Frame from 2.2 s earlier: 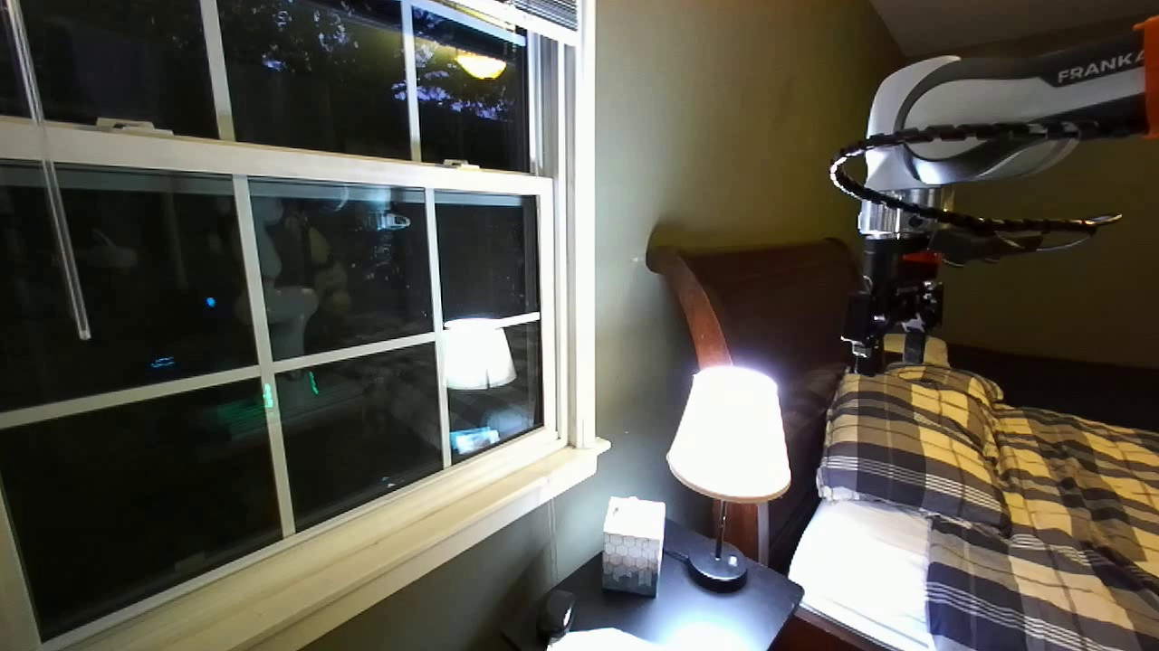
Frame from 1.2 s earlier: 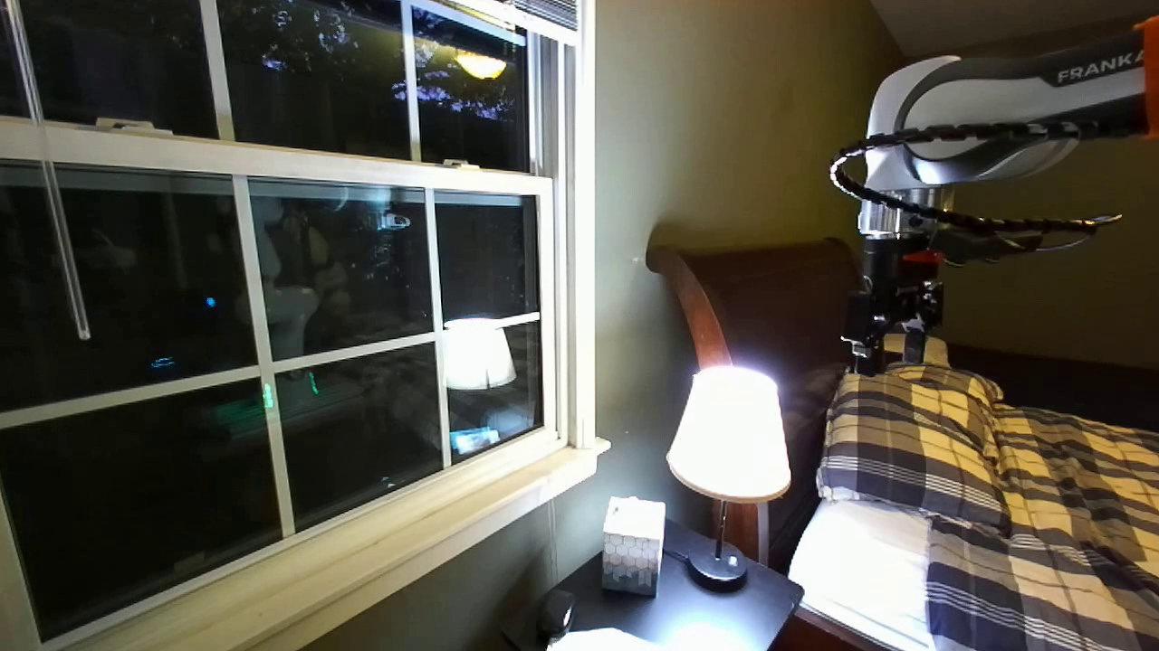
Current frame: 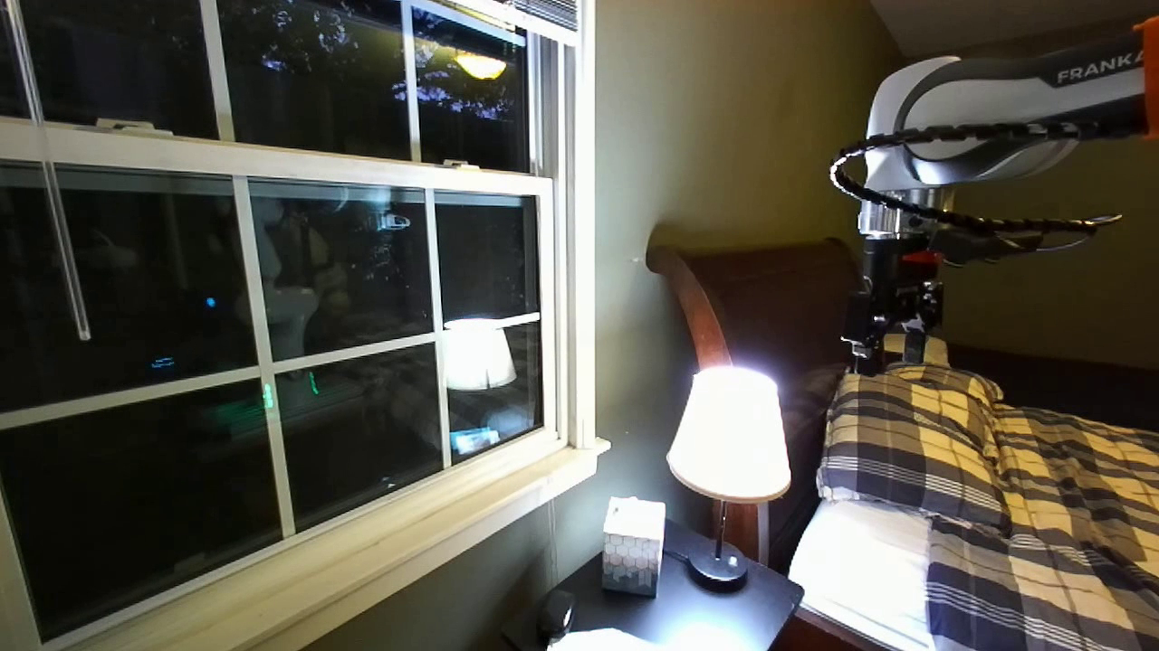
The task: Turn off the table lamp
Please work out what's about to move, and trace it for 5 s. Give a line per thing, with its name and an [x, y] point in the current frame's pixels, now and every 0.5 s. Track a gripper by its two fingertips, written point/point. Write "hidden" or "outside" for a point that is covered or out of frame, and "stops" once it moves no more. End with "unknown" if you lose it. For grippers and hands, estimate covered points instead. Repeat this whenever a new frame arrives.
gripper: [913, 363]/[870, 376] [913, 363]/[870, 376] [913, 363]/[870, 376] [913, 363]/[870, 376] [913, 363]/[870, 376] [913, 363]/[870, 376] [913, 363]/[870, 376] [911, 363]/[867, 376] [845, 424]/[793, 440] [828, 504]/[767, 518] [847, 548]/[785, 563]

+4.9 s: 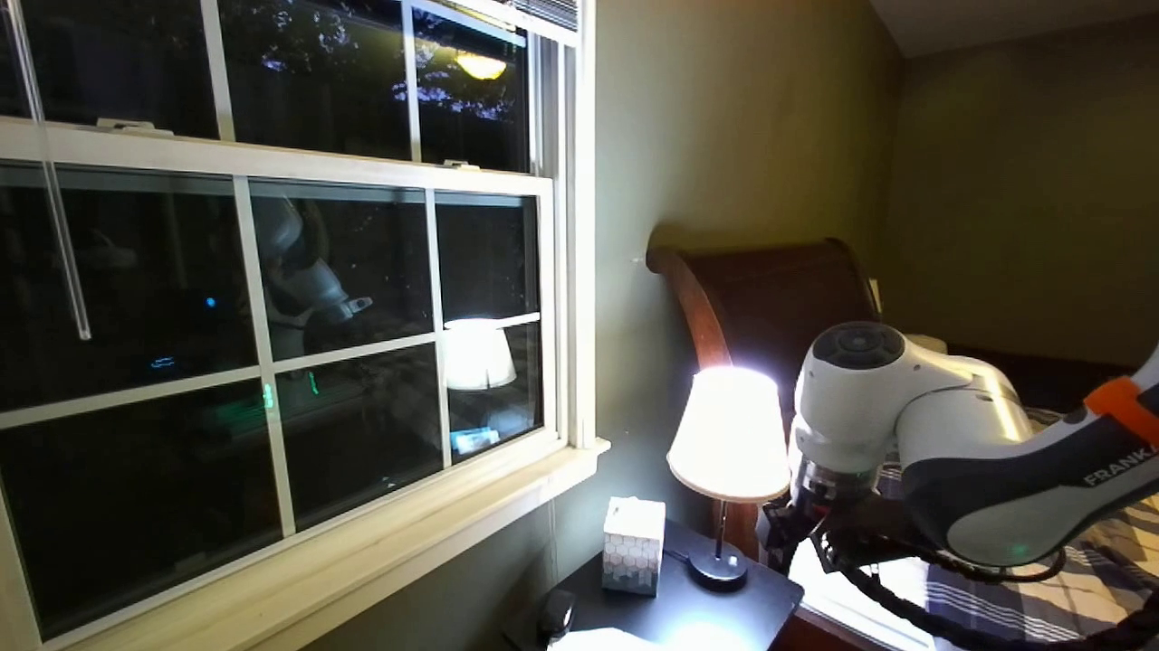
gripper: [845, 542]/[782, 557] [846, 558]/[787, 577] [840, 561]/[783, 580] [812, 580]/[754, 595] [773, 599]/[725, 602] [749, 592]/[735, 590] [738, 584]/[737, 584] [741, 560]/[741, 560] [739, 557]/[739, 557] stops

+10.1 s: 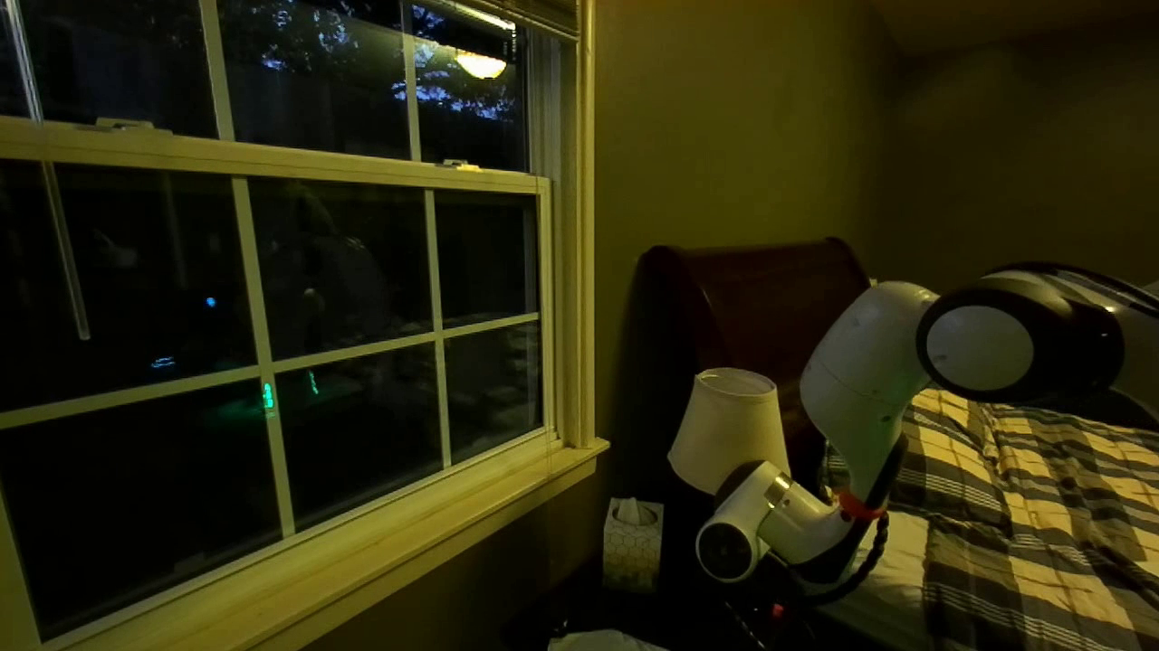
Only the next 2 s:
gripper: [737, 535]/[737, 534] [742, 546]/[741, 546] [770, 543]/[742, 543] [808, 586]/[763, 595] [825, 645]/outside

